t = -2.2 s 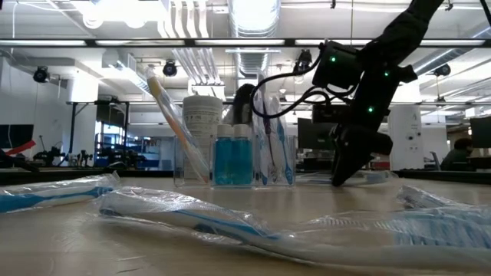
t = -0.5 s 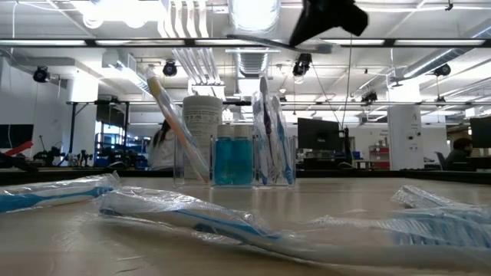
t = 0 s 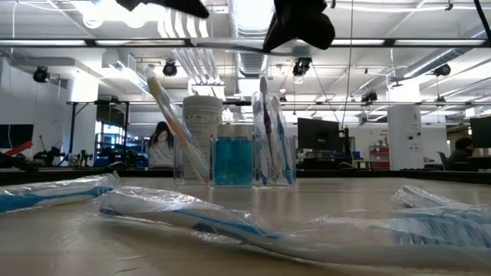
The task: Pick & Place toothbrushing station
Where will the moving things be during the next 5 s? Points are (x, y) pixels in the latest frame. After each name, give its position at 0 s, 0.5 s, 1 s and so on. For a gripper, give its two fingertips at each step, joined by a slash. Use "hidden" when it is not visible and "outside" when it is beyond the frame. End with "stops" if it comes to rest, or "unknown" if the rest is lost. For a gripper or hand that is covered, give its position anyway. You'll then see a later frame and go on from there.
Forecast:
wrapped blue and white toothbrush: (252, 48) (244, 32) (236, 16) (232, 20) (232, 24) (224, 17) (217, 10) (202, 6) (188, 4) (209, 4) (215, 4)
robot's left gripper: outside/(205, 7) outside (188, 8)/outside (210, 27)/outside (223, 48)/(218, 27) (225, 46)/(224, 43) (226, 37)/(226, 35) (191, 12)/(190, 11) outside outside outside
robot's right gripper: (266, 49)/(266, 49) (277, 46)/(277, 46) (262, 19)/(262, 19) (256, 17)/(256, 16) (253, 17)/(253, 17) (252, 17)/(252, 17) outside outside outside outside outside

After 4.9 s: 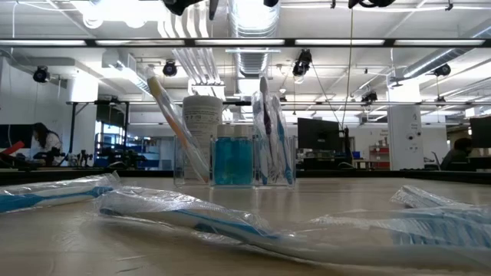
wrapped blue and white toothbrush: (213, 4) (219, 6) (224, 8) (229, 9) (220, 47) (211, 85) (203, 117) (199, 124) (193, 125) stops
robot's left gripper: outside outside (229, 4)/(229, 1) outside outside outside outside outside outside outside outside
robot's right gripper: outside outside outside outside (206, 28)/(206, 29) (187, 71)/(187, 72) (199, 96)/(199, 97) (197, 93)/(202, 99) (195, 72)/(202, 80) (194, 79)/(201, 86) (192, 77)/(200, 84)

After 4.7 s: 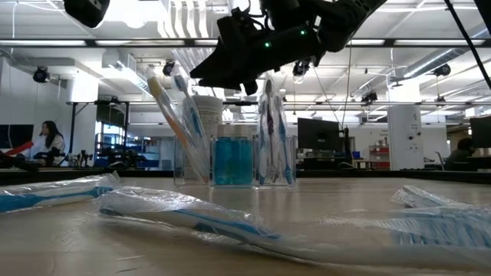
robot's left gripper: outside outside outside outside outside outside outside outside (87, 45)/(87, 45) (86, 50)/(85, 48) (26, 92)/(14, 77)
robot's right gripper: (192, 75)/(199, 83) (192, 81)/(200, 88) (174, 97)/(184, 103) (180, 99)/(188, 102) (184, 108)/(184, 108) (196, 95)/(201, 98) (229, 5)/(228, 15) outside (340, 34)/(339, 35) (332, 47)/(331, 48) (346, 38)/(345, 38)

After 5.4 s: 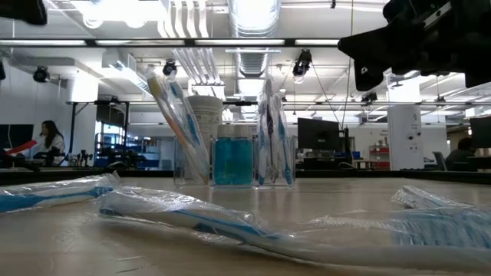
wrapped blue and white toothbrush: (38, 196) (38, 196) (34, 198) (38, 198) (38, 198) (38, 198) (35, 198) (35, 199) (33, 190) (35, 141) (41, 101)
robot's right gripper: (339, 44)/(338, 45) (339, 54)/(338, 55) (338, 55)/(338, 55) (337, 56)/(336, 57) (337, 57)/(336, 58) (337, 57)/(336, 58) (337, 57)/(337, 57) (340, 53)/(339, 54) (340, 53)/(340, 54) (354, 56)/(353, 57) (354, 57)/(352, 58)

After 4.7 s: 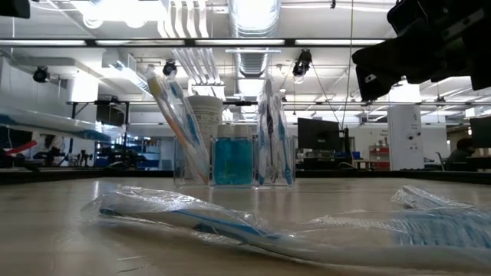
wrapped blue and white toothbrush: (35, 122) (48, 84) (86, 74) (138, 84) (167, 64) (193, 48) (201, 47) (207, 46) (218, 46) (246, 61) (367, 3)
robot's left gripper: outside outside (47, 60)/(47, 60) (102, 71)/(102, 71) (144, 54)/(144, 54) (164, 43)/(164, 43) (174, 42)/(174, 42) (176, 42)/(176, 42) (177, 35)/(175, 36) outside outside
robot's right gripper: (354, 57)/(353, 58) (353, 57)/(352, 58) (345, 46)/(337, 54) (323, 19)/(313, 32) outside/(273, 3) (231, 43)/(232, 33) (231, 55)/(233, 42) (229, 54)/(230, 51) (239, 53)/(239, 53) (268, 64)/(268, 63) (321, 1)/(320, 2)

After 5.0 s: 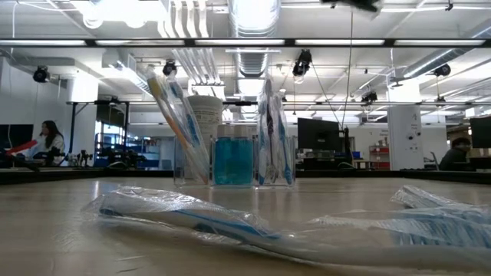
wrapped blue and white toothbrush: (367, 3) (428, 2) (445, 6) (458, 8) (463, 10) (452, 9) (433, 5) hidden hidden hidden hidden
robot's right gripper: (321, 1)/(320, 2) outside outside outside outside outside outside outside outside outside outside

